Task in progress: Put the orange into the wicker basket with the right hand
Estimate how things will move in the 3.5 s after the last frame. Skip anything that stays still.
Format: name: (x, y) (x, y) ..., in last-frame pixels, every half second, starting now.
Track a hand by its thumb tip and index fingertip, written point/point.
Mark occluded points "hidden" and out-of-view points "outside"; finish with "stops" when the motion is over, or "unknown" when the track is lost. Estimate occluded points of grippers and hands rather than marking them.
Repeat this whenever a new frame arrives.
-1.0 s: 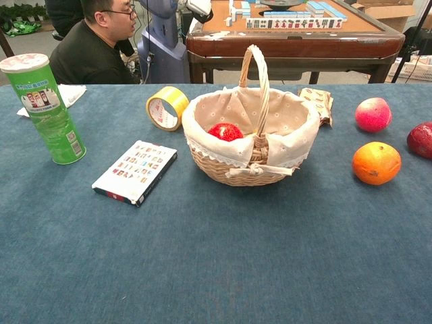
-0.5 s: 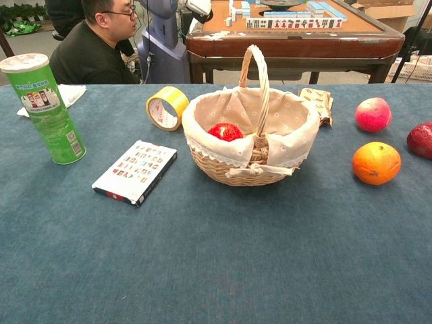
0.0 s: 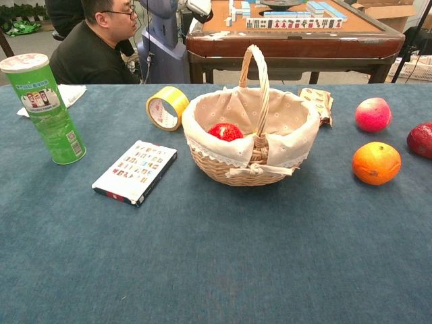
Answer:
orange: (377, 163) (377, 163) (373, 156) (343, 102) (306, 86) (297, 99) (284, 120) (279, 118)
right robot hand: outside (393, 174)/(349, 114) (372, 166)/(350, 141) (343, 111)/(321, 84) (308, 92)/(284, 63) (308, 93)/(279, 53) (341, 91)/(311, 41) (389, 84)/(358, 28)

